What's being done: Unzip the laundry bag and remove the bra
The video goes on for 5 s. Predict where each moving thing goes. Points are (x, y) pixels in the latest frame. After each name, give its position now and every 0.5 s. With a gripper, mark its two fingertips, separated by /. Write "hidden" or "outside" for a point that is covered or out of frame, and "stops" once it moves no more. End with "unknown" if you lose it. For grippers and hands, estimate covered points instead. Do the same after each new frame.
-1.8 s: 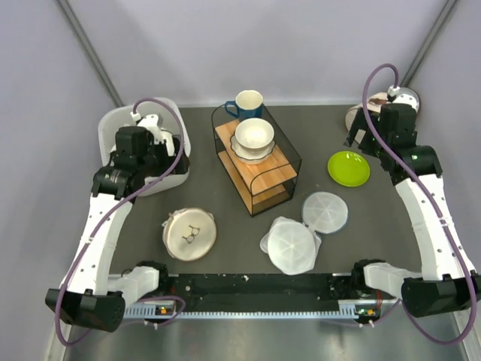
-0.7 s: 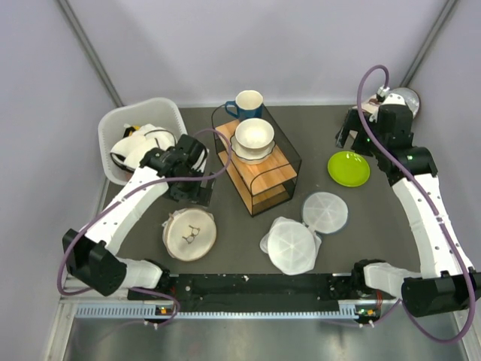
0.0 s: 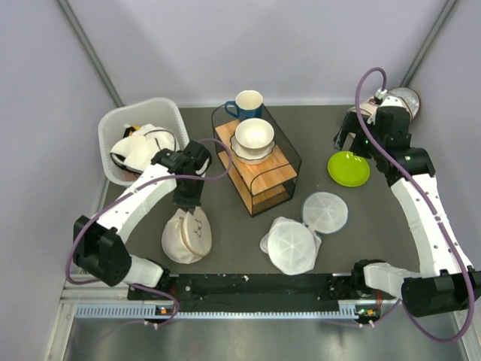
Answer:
beige mesh laundry bag with bra logo: (187, 236) (215, 208) (218, 203) (219, 202) (207, 197) (197, 195) (194, 199) (197, 204) (208, 200) (210, 201) (203, 202)
robot's left gripper: (191, 212)/(191, 212) (205, 184)/(206, 184) (185, 185)/(204, 172) (210, 184)/(213, 182) (188, 165)/(188, 165) (186, 180)/(186, 180) (186, 180)/(186, 180) (181, 182)/(185, 177) (181, 185)/(197, 167) (199, 196)/(211, 179) (200, 190)/(200, 190)
robot's right gripper: (335, 139)/(364, 145) (334, 140)/(363, 146) (333, 140)/(362, 145) (333, 139)/(362, 144) (302, 143)/(330, 137) (220, 206)/(237, 178) (202, 209)/(213, 189) (202, 197)/(202, 196) (224, 187)/(224, 186) (219, 194)/(219, 193) (218, 206)/(221, 189)

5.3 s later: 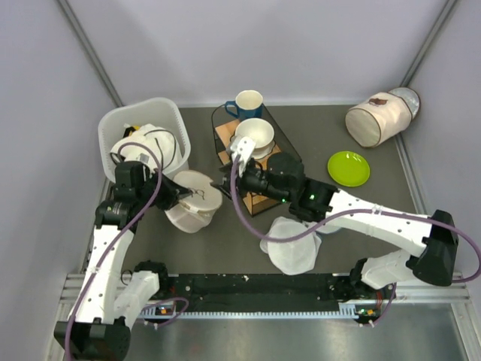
beige mesh laundry bag with bra logo: (193, 201) (186, 197) (182, 193) (179, 190) (180, 191) (180, 193) (181, 192) (186, 192) (193, 194) (193, 189) (193, 188)
robot's left gripper: (191, 191)/(191, 191) (182, 187)/(182, 186) (181, 186)/(181, 186) (178, 179)/(179, 179) (182, 179)/(182, 179) (182, 181)/(182, 181) (182, 180)/(182, 180) (184, 181)/(184, 181) (191, 184)/(191, 184) (193, 181)/(193, 181) (193, 180)/(193, 180)
robot's right gripper: (211, 183)/(219, 170) (200, 205)/(212, 197) (193, 229)/(204, 220) (193, 226)/(204, 214) (188, 221)/(199, 208) (186, 215)/(195, 205) (190, 207)/(194, 203) (204, 205)/(204, 205) (209, 213)/(210, 212) (201, 217)/(204, 213) (204, 208)/(210, 203)

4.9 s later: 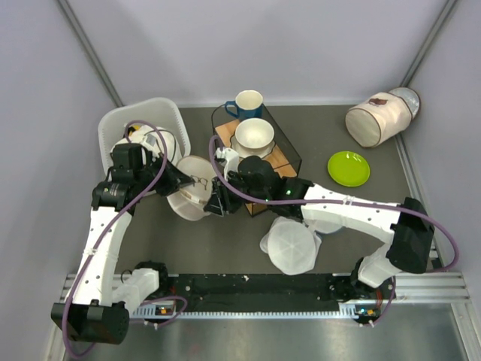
beige mesh laundry bag with bra logo: (193, 188) (192, 188) (193, 188) (193, 187) (193, 188) (198, 195) (201, 213) (205, 221) (203, 217) (201, 210) (208, 213)
robot's left gripper: (193, 180)/(193, 180) (193, 180)/(193, 180) (192, 180)/(192, 180) (192, 180)/(192, 180) (191, 180)/(191, 180) (193, 183)/(193, 183) (182, 195)/(201, 180) (174, 211)/(192, 194) (192, 213)/(192, 213) (188, 200)/(188, 200) (179, 196)/(197, 182)
robot's right gripper: (204, 208)/(210, 204) (204, 210)/(211, 205) (203, 217)/(211, 211) (198, 215)/(206, 210) (203, 208)/(203, 207) (212, 216)/(212, 216) (201, 228)/(201, 228) (199, 228)/(200, 227) (201, 228)/(201, 228) (218, 228)/(218, 228) (211, 222)/(211, 222)

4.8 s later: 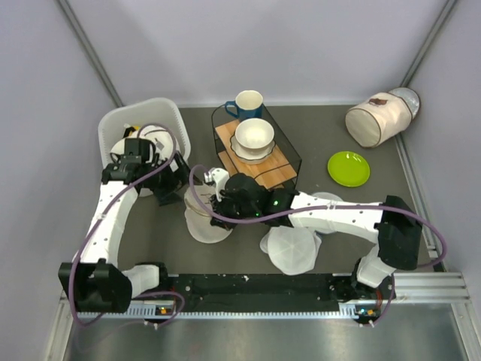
beige mesh laundry bag with bra logo: (208, 214) (208, 213) (205, 206) (204, 207) (204, 208) (203, 203) (207, 208) (206, 208) (202, 207) (203, 210) (202, 211)
robot's left gripper: (182, 198)/(201, 183) (188, 218)/(201, 202) (190, 198)/(190, 198) (181, 195)/(199, 180) (187, 218)/(201, 201) (188, 198)/(188, 198) (180, 197)/(197, 181) (186, 217)/(199, 200) (186, 196)/(186, 196) (176, 195)/(194, 178) (184, 218)/(197, 200)
robot's right gripper: (212, 222)/(212, 222) (210, 222)/(210, 222) (226, 226)/(226, 225) (215, 220)/(215, 220) (212, 220)/(212, 219) (224, 225)/(224, 225) (219, 223)/(219, 223) (214, 223)/(214, 222) (226, 226)/(226, 225) (216, 224)/(216, 224) (212, 226)/(213, 225)

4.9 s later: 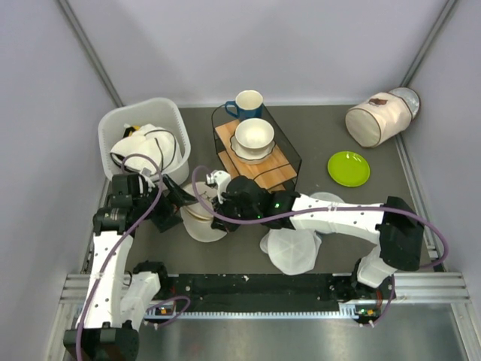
robot's left gripper: (182, 218)/(197, 200) (182, 196)/(182, 196) (176, 198)/(194, 182) (176, 217)/(193, 199) (180, 229)/(194, 209) (184, 201)/(184, 201) (187, 200)/(187, 200) stops
robot's right gripper: (212, 225)/(213, 225) (225, 224)/(225, 224) (220, 219)/(220, 219) (215, 219)/(215, 219) (215, 220)/(215, 220) (225, 221)/(225, 221) (228, 221)/(229, 219) (214, 205)/(221, 197) (209, 211)/(216, 204) (223, 234)/(232, 224) (214, 229)/(223, 220)

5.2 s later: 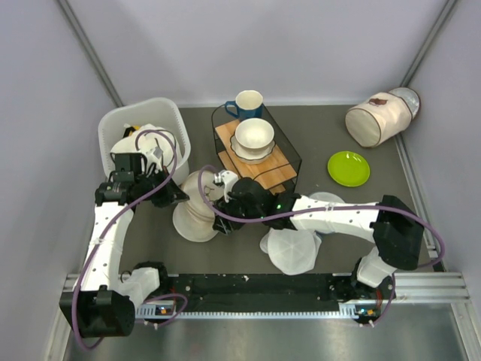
beige mesh laundry bag with bra logo: (199, 205) (199, 205) (199, 205) (199, 205) (195, 214) (195, 215) (196, 211) (195, 208) (196, 208) (196, 212) (196, 213)
robot's left gripper: (188, 197)/(188, 197) (188, 197)/(188, 197) (188, 197)/(188, 197) (187, 196)/(187, 196) (166, 197)/(188, 185) (178, 234)/(193, 215) (184, 212)/(184, 212) (185, 205)/(185, 205) (177, 207)/(194, 197) (154, 199)/(174, 186) (158, 207)/(174, 193)
robot's right gripper: (214, 227)/(223, 218) (216, 225)/(223, 219) (217, 225)/(222, 221) (220, 222)/(221, 222) (218, 228)/(218, 227) (216, 230)/(216, 229) (222, 228)/(222, 227) (230, 226)/(236, 220) (209, 206)/(217, 198) (192, 210)/(203, 199) (183, 210)/(196, 198)

